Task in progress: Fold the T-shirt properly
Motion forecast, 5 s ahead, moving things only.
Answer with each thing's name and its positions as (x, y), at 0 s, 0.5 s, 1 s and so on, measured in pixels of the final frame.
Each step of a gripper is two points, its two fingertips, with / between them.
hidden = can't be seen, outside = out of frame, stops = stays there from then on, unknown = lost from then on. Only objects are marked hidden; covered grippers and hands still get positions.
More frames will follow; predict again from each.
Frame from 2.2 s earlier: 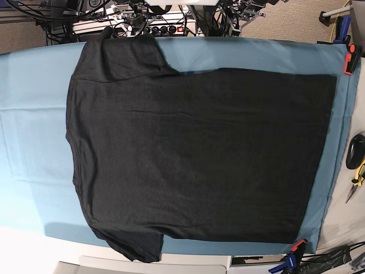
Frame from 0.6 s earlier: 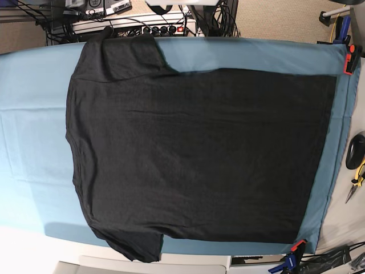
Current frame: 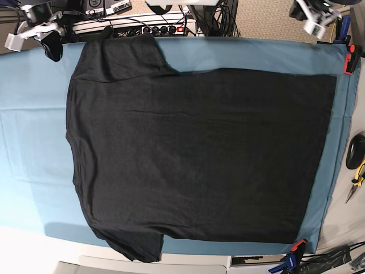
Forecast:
robot's left gripper: (297, 19)/(292, 17) (293, 28)/(289, 25) (292, 31)/(288, 28) (293, 31)/(288, 28) (293, 40)/(289, 37) (295, 48)/(290, 45) (334, 82)/(322, 81) (348, 85)/(341, 88) (350, 83)/(342, 85) (356, 82)/(347, 83) (351, 88)/(343, 90)
robot's right gripper: (63, 54)/(63, 54) (54, 62)/(53, 62) (53, 65)/(43, 61) (71, 58)/(65, 52) (92, 61)/(86, 57) (91, 61)/(91, 61) (85, 61)/(84, 61) stops

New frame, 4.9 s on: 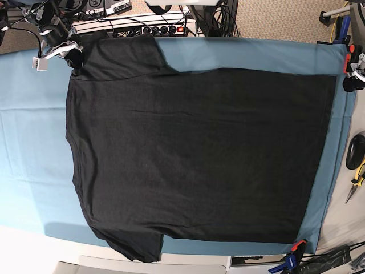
black T-shirt: (192, 148) (192, 148) (192, 148) (191, 148) (191, 138) (189, 129) (186, 122) (184, 129) (183, 138) (183, 146) (182, 151)
robot's left gripper: (357, 90)/(348, 91) (338, 93)/(329, 94) (328, 93)/(322, 94) (326, 92)/(325, 92) (333, 71)/(332, 71) (334, 57)/(333, 57) (320, 45)/(320, 45) (323, 68)/(322, 68) (333, 103)/(332, 103) (314, 118)/(314, 118) (323, 125)/(322, 125)
robot's right gripper: (85, 61)/(84, 61) (85, 61)/(84, 61) (85, 61)/(85, 61) (83, 61)/(82, 61) (77, 47)/(76, 47) (51, 30)/(50, 30) (50, 24)/(50, 24) (53, 50)/(53, 50) (50, 95)/(50, 95) (71, 124)/(71, 124) (70, 131)/(69, 131)

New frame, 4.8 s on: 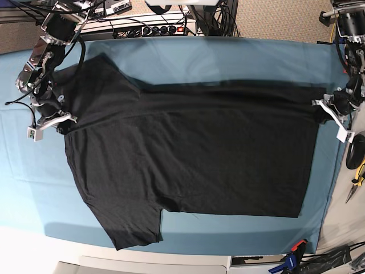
robot's left gripper: (319, 122)/(318, 122) (325, 129)/(324, 129) (325, 131)/(313, 129) (334, 130)/(322, 128) stops
robot's right gripper: (70, 129)/(70, 128) (69, 133)/(68, 133) (75, 129)/(66, 126) (40, 86)/(33, 82) (57, 83)/(54, 78) (64, 76)/(63, 73) (78, 75)/(77, 74) (99, 126)/(99, 126) (111, 156)/(111, 156) (118, 162)/(117, 162) (114, 170)/(113, 170)

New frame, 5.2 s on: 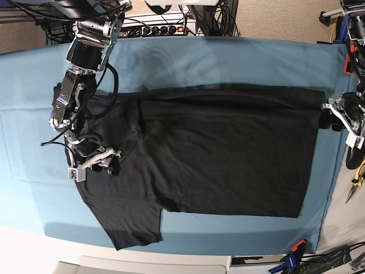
black T-shirt: (185, 155) (185, 155) (185, 155) (185, 155) (185, 155) (185, 155) (184, 151) (181, 138) (178, 125) (178, 117) (178, 115)
robot's left gripper: (334, 131)/(322, 129) (335, 131)/(323, 129) (335, 132)/(323, 130) (334, 124)/(322, 123) (334, 110)/(325, 111) (320, 107)/(312, 109) (316, 104)/(316, 104) (320, 89)/(320, 89) (319, 71)/(318, 71) (330, 67)/(329, 67) (329, 65)/(322, 64)
robot's right gripper: (121, 169)/(106, 167) (58, 126)/(50, 116) (65, 118)/(60, 108) (81, 104)/(80, 103) (78, 104)/(77, 102) (78, 103)/(77, 102) (74, 99)/(73, 99) (58, 83)/(57, 83) (59, 70)/(58, 69) (55, 64)/(54, 63) (55, 69)/(49, 66)

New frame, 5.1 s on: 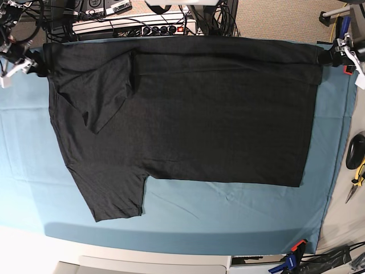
robot's left gripper: (330, 66)/(322, 65) outside/(358, 126) outside/(364, 137) outside/(364, 134) outside/(364, 134) outside/(364, 134) (345, 143)/(336, 143) (309, 176)/(301, 181) (309, 175)/(299, 178) (304, 175)/(295, 179) (294, 178)/(286, 181)
robot's right gripper: (51, 69)/(46, 66) (5, 139)/outside (63, 199)/(54, 190) (78, 176)/(67, 169) (86, 178)/(75, 171) (84, 174)/(83, 173) stops

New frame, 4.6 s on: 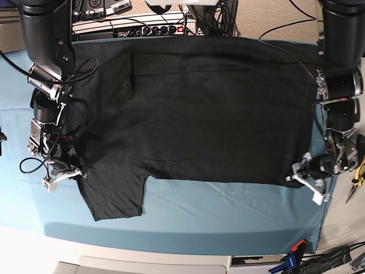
black T-shirt: (178, 114) (178, 114) (178, 114) (178, 113) (178, 105) (177, 96) (177, 90) (177, 87) stops
robot's left gripper: (298, 177)/(288, 180) (293, 178)/(286, 180) (287, 182)/(286, 182) (293, 185)/(293, 186) (304, 167)/(303, 167) (306, 143)/(306, 143) (315, 136)/(314, 136) (314, 123)/(314, 124) (317, 120)/(311, 122) (323, 149)/(316, 147) (322, 149)/(316, 147)
robot's right gripper: (83, 171)/(83, 171) (83, 171)/(83, 171) (83, 171)/(83, 171) (82, 168)/(82, 168) (67, 159)/(67, 159) (66, 126)/(66, 126) (57, 119)/(57, 119) (61, 101)/(61, 101) (64, 99)/(53, 103) (66, 142)/(57, 137) (83, 151)/(79, 149)

